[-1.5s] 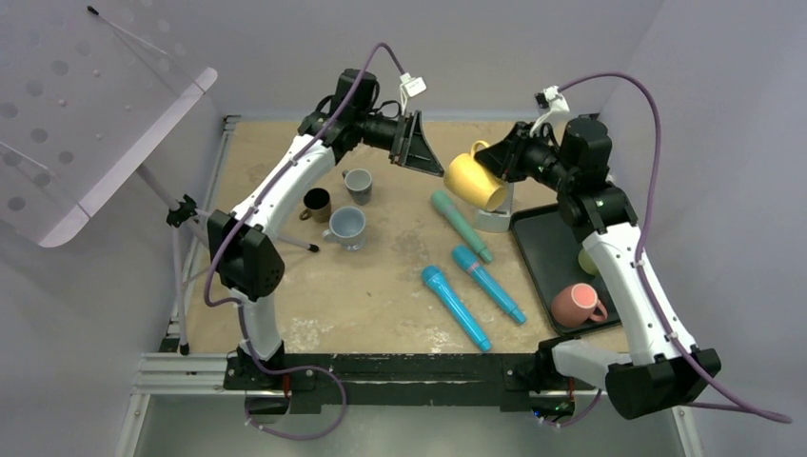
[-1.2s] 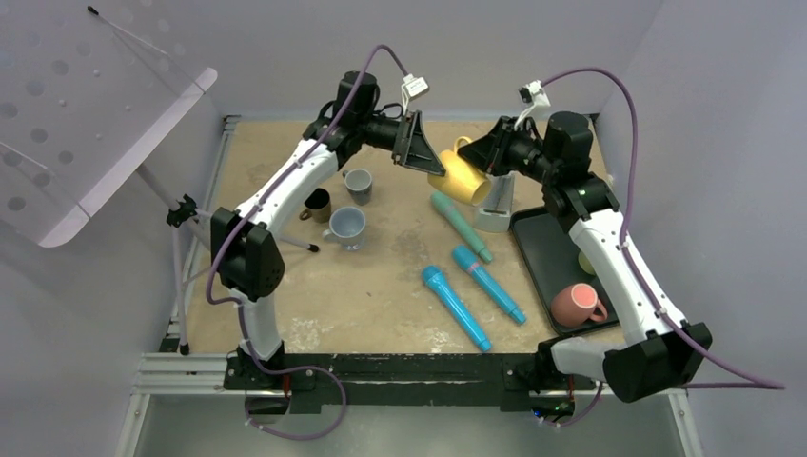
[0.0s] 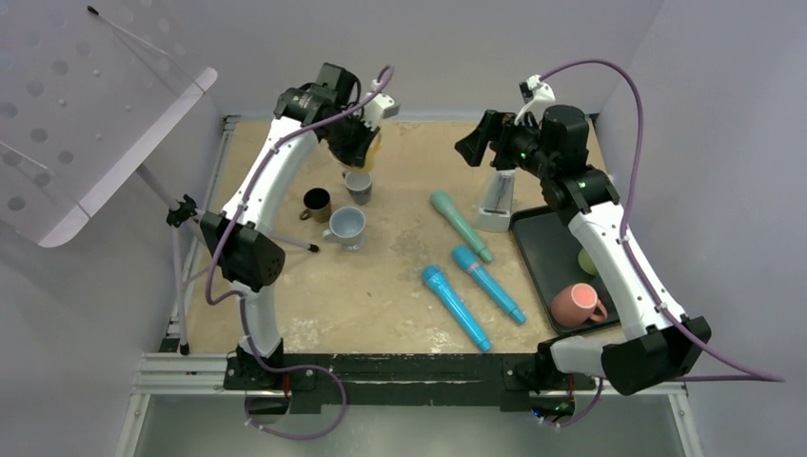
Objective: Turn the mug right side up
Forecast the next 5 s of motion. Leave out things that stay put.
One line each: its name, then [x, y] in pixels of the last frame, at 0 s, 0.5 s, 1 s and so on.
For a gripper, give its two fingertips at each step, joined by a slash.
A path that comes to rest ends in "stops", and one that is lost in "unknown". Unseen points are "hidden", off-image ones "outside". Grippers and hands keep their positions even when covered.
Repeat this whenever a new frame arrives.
yellow mug: [362, 150] [343, 158] [323, 166] [314, 170] stops
light green mug: [599, 254] [599, 254] [599, 254] [599, 254] [599, 254] [594, 252] [560, 239] [544, 235] [542, 235] [543, 238] [544, 241]
robot's left gripper: [362, 163]/[363, 164] [317, 170]/[318, 171] [319, 180]/[325, 185] [312, 157]/[327, 170] [312, 153]/[330, 168] [311, 161]/[329, 176] [313, 162]/[331, 176] [315, 167]/[333, 182] stops
robot's right gripper: [457, 145]/[489, 144] [466, 158]/[500, 160] [511, 153]/[551, 166] [597, 193]/[622, 227] [630, 219]/[645, 250] [618, 233]/[626, 248] [577, 217]/[583, 225] [581, 185]/[598, 210] [566, 213]/[572, 236] [560, 228]/[561, 235] [567, 217]/[569, 220]

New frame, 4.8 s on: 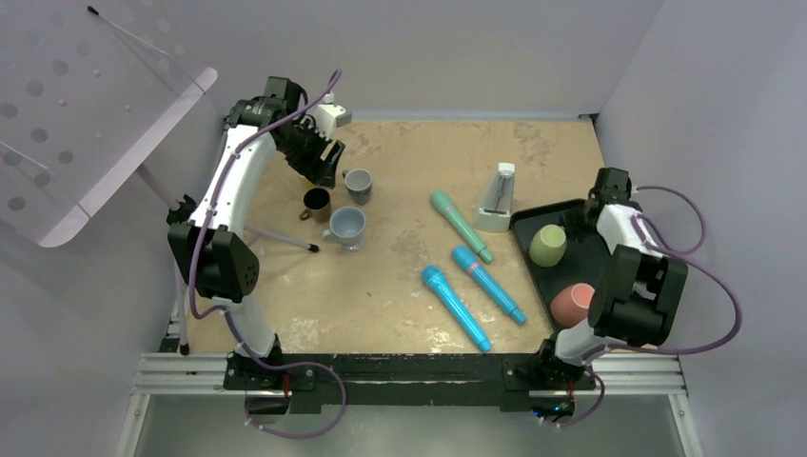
light green mug: [549, 245] [535, 234] [521, 222] [503, 211] [460, 207] [447, 200] [431, 201] [416, 204] [397, 204] [314, 165] [278, 166]
robot's left gripper: [317, 171]/[334, 185] [329, 168]/[345, 180] [361, 172]/[373, 182] [403, 164]/[407, 175] [432, 158]/[427, 180] [435, 178]/[430, 196] [426, 209]/[425, 210] [424, 209]/[424, 210] [398, 209]/[399, 211] [314, 163]/[315, 164] [281, 163]/[282, 164]
robot's right gripper: [562, 226]/[563, 230] [571, 205]/[573, 207] [551, 196]/[553, 197] [492, 198]/[494, 198] [451, 199]/[452, 198] [435, 192]/[435, 190] [430, 200]/[430, 197] [430, 193]/[441, 182] [445, 171]/[470, 164] [478, 165]/[514, 169] [502, 175]/[541, 188]

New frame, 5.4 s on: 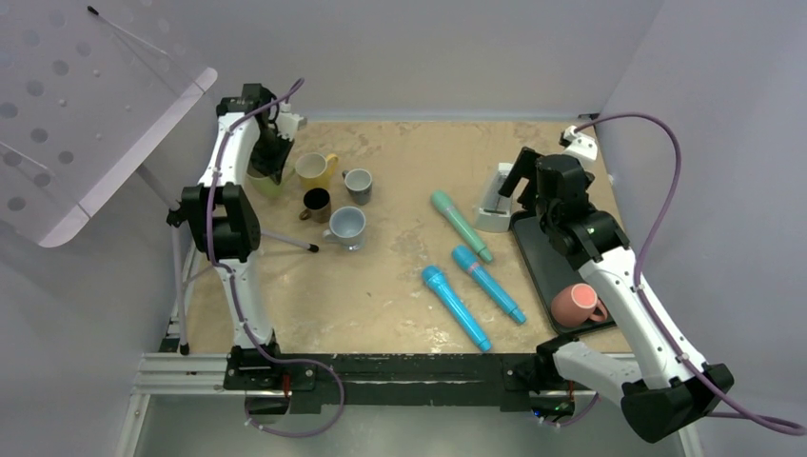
dark blue-grey mug: hidden hidden hidden hidden [611, 280] [610, 278] [606, 272] [600, 265] [600, 265] [598, 271] [583, 260]
robot's left gripper: [278, 181]/[279, 182] [284, 189]/[285, 189] [278, 187]/[280, 187] [273, 183]/[289, 188] [262, 160]/[287, 169] [265, 156]/[291, 166] [268, 155]/[293, 166] [269, 157]/[294, 167] [271, 159]/[297, 169] [272, 160]/[297, 171] [278, 159]/[302, 170]
robot's right gripper: [511, 177]/[549, 192] [541, 179]/[577, 201] [548, 189]/[581, 213] [590, 206]/[615, 238] [623, 244]/[634, 279] [621, 239]/[630, 268] [600, 221]/[612, 249] [644, 218]/[656, 252] [634, 250]/[640, 277] [621, 263]/[622, 268] [607, 247]/[609, 249]

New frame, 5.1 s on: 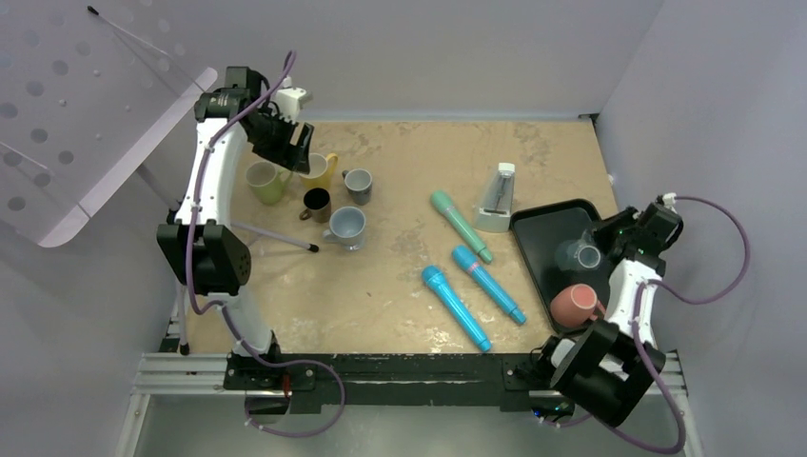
dark blue-grey mug: [577, 255] [572, 220] [522, 213] [487, 207] [483, 195] [477, 188] [459, 200] [392, 226] [314, 269] [285, 270] [281, 264]
robot's left gripper: [286, 160]/[309, 170] [344, 159]/[360, 172] [418, 182]/[425, 190] [455, 198]/[460, 196] [466, 188]/[467, 185] [466, 180]/[466, 179] [458, 195]/[458, 195] [386, 233]/[387, 234] [297, 292]/[298, 293] [291, 276]/[292, 277] [286, 268]/[301, 285]
robot's right gripper: [593, 227]/[594, 229] [577, 181]/[580, 182] [505, 171]/[506, 171] [481, 166]/[483, 167] [480, 153]/[481, 154] [477, 142]/[478, 142] [470, 154]/[483, 158] [481, 142]/[506, 148] [519, 153]/[551, 172] [577, 204]/[599, 238] [595, 224]/[608, 262]

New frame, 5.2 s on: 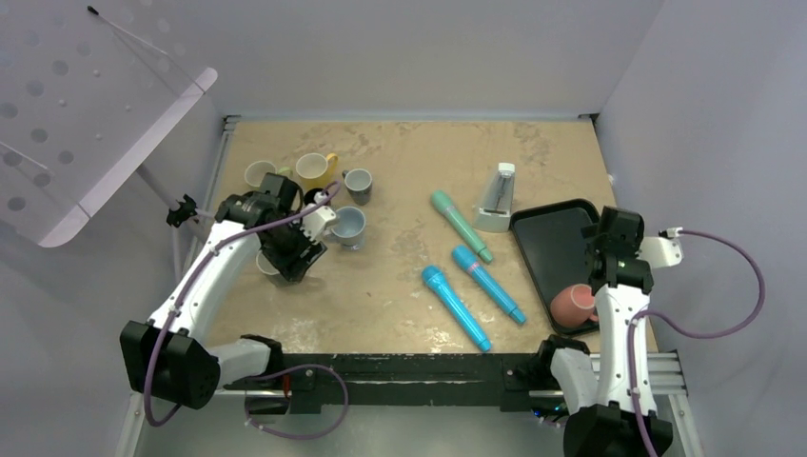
pink mug: [576, 304] [575, 307] [575, 307] [572, 302] [565, 290] [562, 282] [563, 283] [568, 290] [572, 297] stops
robot's left gripper: [283, 259]/[300, 279] [286, 233]/[304, 254] [288, 233]/[306, 254] [294, 233]/[311, 254] [295, 231]/[313, 252] [295, 227]/[314, 247] [298, 224]/[316, 245] [302, 223]/[320, 244] stops
robot's right gripper: [595, 236]/[607, 274] [566, 243]/[576, 275] [595, 218]/[606, 255] [608, 270]/[610, 306] [579, 249]/[588, 277] [580, 232]/[603, 257] [579, 261]/[583, 265] [581, 248]/[581, 248] [574, 242]/[604, 266] [562, 270]/[588, 288] [554, 218]/[587, 225]

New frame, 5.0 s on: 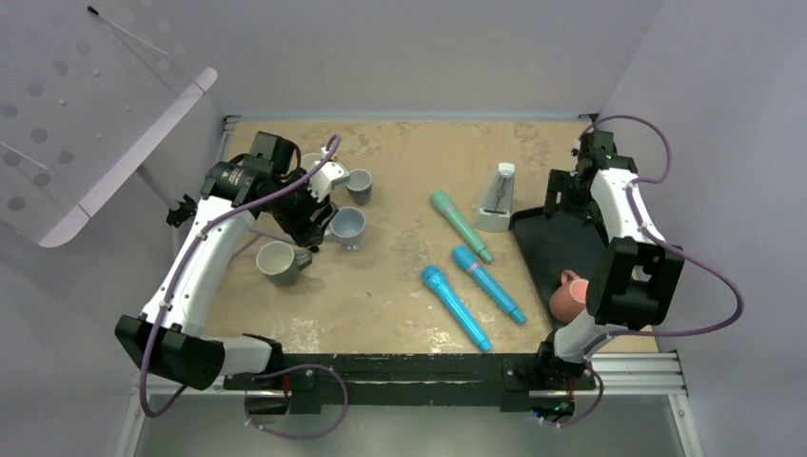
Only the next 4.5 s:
pink mug: [572, 298] [572, 298] [572, 298] [567, 289] [561, 275] [556, 261] [554, 255] [554, 255] [549, 250] [556, 236]
robot's left gripper: [305, 219]/[322, 241] [305, 218]/[321, 241] [306, 219]/[323, 241] [306, 220]/[322, 243] [307, 221]/[323, 243] [307, 222]/[323, 244] [307, 224]/[322, 247] [307, 225]/[323, 247] [309, 225]/[324, 248] [322, 222]/[337, 244]
robot's right gripper: [551, 219]/[583, 224] [553, 220]/[580, 225] [627, 235]/[645, 272] [588, 268]/[587, 305] [567, 232]/[575, 267] [574, 206]/[602, 222] [544, 227]/[569, 228] [547, 239]/[556, 239] [553, 239]/[556, 239] [564, 213]/[567, 213]

